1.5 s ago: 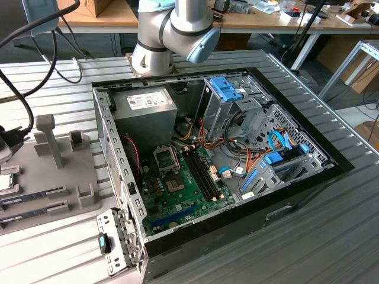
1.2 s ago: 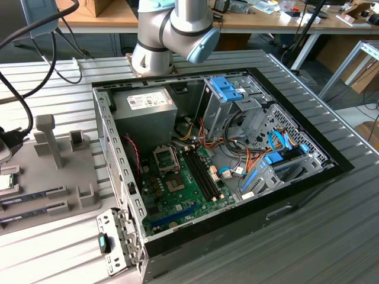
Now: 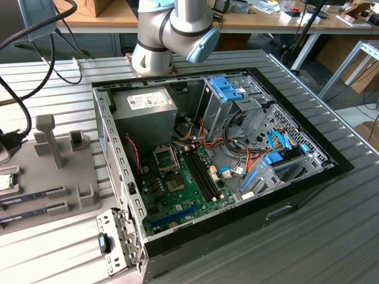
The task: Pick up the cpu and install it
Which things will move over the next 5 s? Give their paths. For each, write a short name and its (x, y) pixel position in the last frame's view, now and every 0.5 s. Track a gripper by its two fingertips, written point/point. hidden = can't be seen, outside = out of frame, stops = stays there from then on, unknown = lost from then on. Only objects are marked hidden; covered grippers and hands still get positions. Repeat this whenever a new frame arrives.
gripper: outside outside outside outside outside outside (1, 177)/outside (5, 176)/outside stops

